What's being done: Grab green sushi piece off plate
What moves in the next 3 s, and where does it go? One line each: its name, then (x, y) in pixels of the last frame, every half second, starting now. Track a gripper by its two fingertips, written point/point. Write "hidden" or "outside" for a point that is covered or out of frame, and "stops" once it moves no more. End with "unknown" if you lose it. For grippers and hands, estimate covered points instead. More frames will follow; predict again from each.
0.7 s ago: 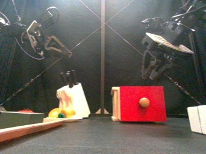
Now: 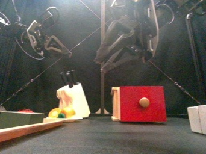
green sushi piece with red topping: (21, 120) (21, 120) (21, 120) (20, 120) (22, 120) (24, 120) (26, 120)
right gripper: (97, 62)/(103, 71) (45, 71)/(59, 84) (24, 95)/(43, 100) (16, 111)/(37, 112) (12, 114)/(35, 113) (13, 123)/(35, 118) (15, 125)/(33, 120)

